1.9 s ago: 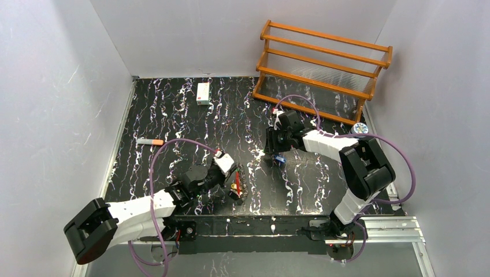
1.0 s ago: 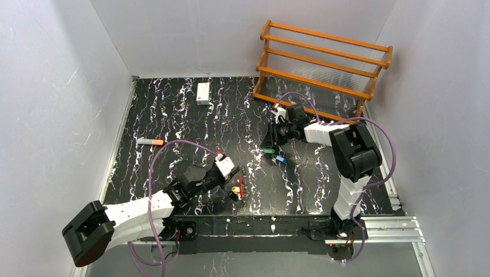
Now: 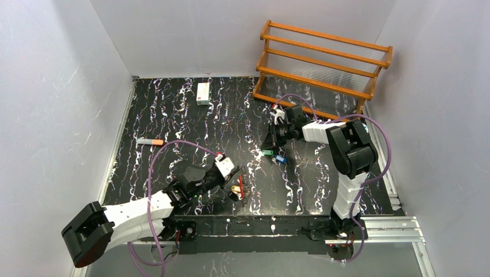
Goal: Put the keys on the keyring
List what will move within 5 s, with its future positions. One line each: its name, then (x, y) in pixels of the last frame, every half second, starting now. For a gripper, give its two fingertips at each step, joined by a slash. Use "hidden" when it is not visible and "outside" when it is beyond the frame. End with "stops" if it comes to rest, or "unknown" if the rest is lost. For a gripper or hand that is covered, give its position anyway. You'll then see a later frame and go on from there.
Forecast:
key with green tag: (267, 152) (265, 149) (269, 138) (266, 149) (249, 165) (250, 164) (248, 171) stops
robot's right gripper: (261, 147)/(262, 147) (263, 143)/(263, 143) (271, 131)/(271, 131) (268, 141)/(268, 141) (249, 159)/(249, 159) (250, 158)/(250, 158) (250, 165)/(250, 165) stops

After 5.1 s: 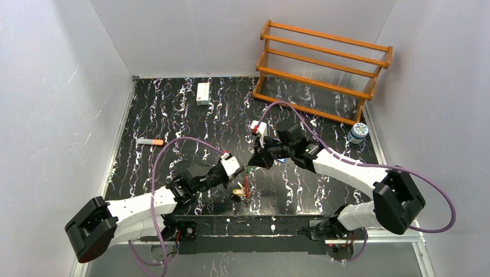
robot's right gripper: (248, 163)/(248, 163) (247, 165)/(251, 158) (250, 169)/(255, 153) (251, 175)/(252, 161) (247, 170)/(247, 164) (247, 170)/(247, 165) (247, 170)/(246, 167) (247, 172)/(247, 168) (247, 171)/(247, 168) (247, 169)/(247, 169) (253, 167)/(253, 167)

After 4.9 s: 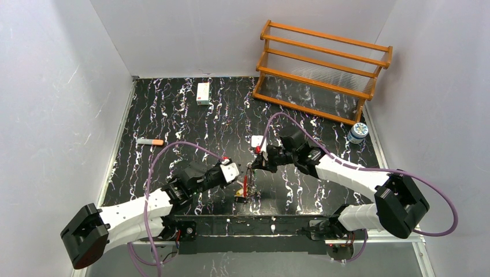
key with green tag: (251, 173) (256, 178) (257, 180) (257, 182) (255, 180) (251, 175) (249, 171) stops
robot's left gripper: (242, 167)/(244, 171) (250, 171)/(250, 174) (255, 174)/(255, 176) (255, 174)/(256, 175) (254, 172)/(254, 172) (248, 168)/(248, 168) (248, 168)/(248, 168) (248, 168)/(248, 168) (247, 166)/(249, 169) (240, 162)/(244, 170) (246, 169)/(247, 174)
robot's right gripper: (251, 167)/(251, 167) (256, 173)/(256, 173) (256, 175)/(256, 175) (256, 176)/(256, 176) (255, 176)/(255, 171) (252, 172)/(253, 162) (252, 171)/(251, 162) (250, 171)/(249, 166) (249, 167)/(249, 167) (251, 163)/(251, 163) (249, 170)/(249, 170)

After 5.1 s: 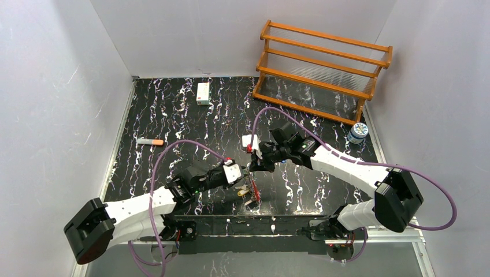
robot's right gripper: (249, 170)/(249, 170) (249, 171)/(249, 171) (249, 174)/(248, 165) (253, 166)/(253, 158) (252, 170)/(250, 162) (250, 166)/(250, 166) (251, 168)/(251, 168) (252, 171)/(251, 161) (249, 170)/(248, 166) (249, 169)/(249, 169) (249, 170)/(249, 170)

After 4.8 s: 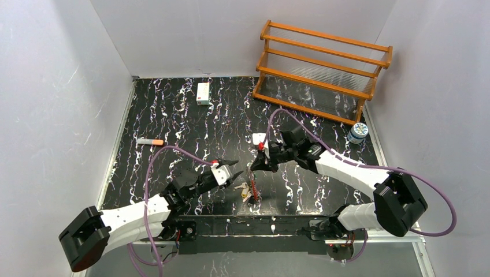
key with green tag: (248, 170) (246, 175) (245, 178) (244, 179) (245, 178) (242, 174) (241, 170) (240, 169) stops
robot's left gripper: (240, 163)/(244, 170) (248, 170)/(249, 175) (249, 173)/(249, 175) (248, 172)/(249, 173) (248, 172)/(248, 172) (244, 171)/(244, 171) stops
robot's right gripper: (250, 169)/(250, 169) (249, 172)/(249, 172) (248, 173)/(248, 173) (249, 174)/(249, 174) (248, 173)/(248, 173) (245, 170)/(245, 159) (248, 169)/(247, 160) (247, 169)/(246, 168) (246, 172)/(246, 170) (247, 172)/(246, 162) (245, 174)/(243, 165)

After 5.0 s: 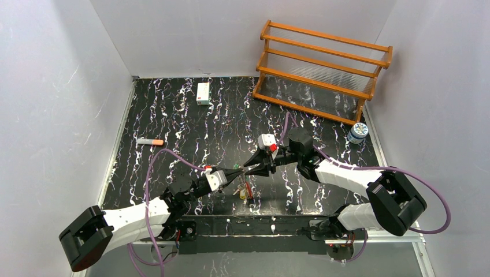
robot's left gripper: (244, 171)/(244, 171) (242, 168)/(244, 171) (239, 162)/(242, 168) (243, 167)/(245, 171) (245, 171)/(246, 172) (246, 169)/(246, 169) (242, 169)/(242, 169) (240, 165)/(240, 165) stops
robot's right gripper: (245, 174)/(243, 166) (244, 169)/(244, 169) (245, 162)/(245, 162) (247, 170)/(247, 170) (245, 171)/(245, 171) (245, 172)/(245, 167) (247, 159)/(247, 154) (248, 167)/(247, 158) (245, 164)/(245, 164) (244, 166)/(244, 166) (248, 171)/(247, 155)

